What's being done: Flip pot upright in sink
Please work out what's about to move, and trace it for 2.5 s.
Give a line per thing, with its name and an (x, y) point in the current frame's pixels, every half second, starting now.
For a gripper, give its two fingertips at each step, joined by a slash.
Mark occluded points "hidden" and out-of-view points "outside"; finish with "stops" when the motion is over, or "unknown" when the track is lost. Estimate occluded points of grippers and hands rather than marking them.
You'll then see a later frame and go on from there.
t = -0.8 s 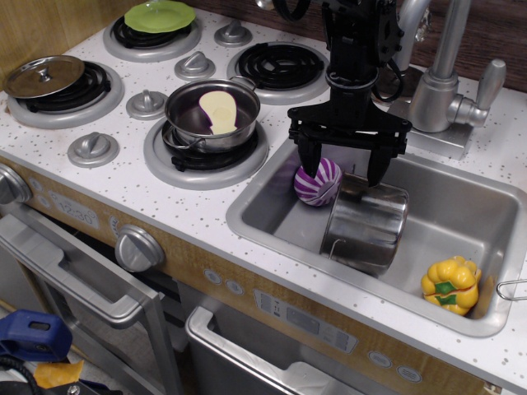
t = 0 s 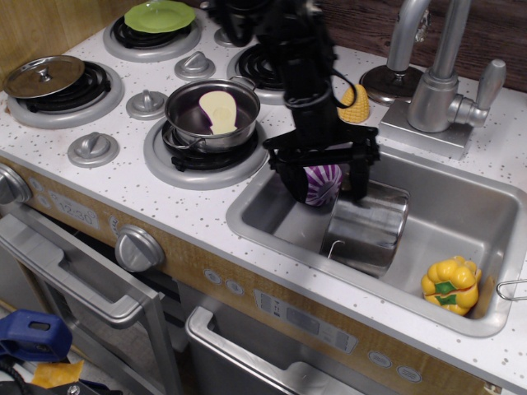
steel pot: (366, 225) (366, 225) (373, 229) (342, 215) (335, 204) (328, 219)
black robot gripper: (301, 201)/(358, 198) (325, 205)/(383, 194) (351, 211)/(405, 205) (363, 213)/(390, 216) (371, 223)/(386, 229) (351, 222)/(386, 230)

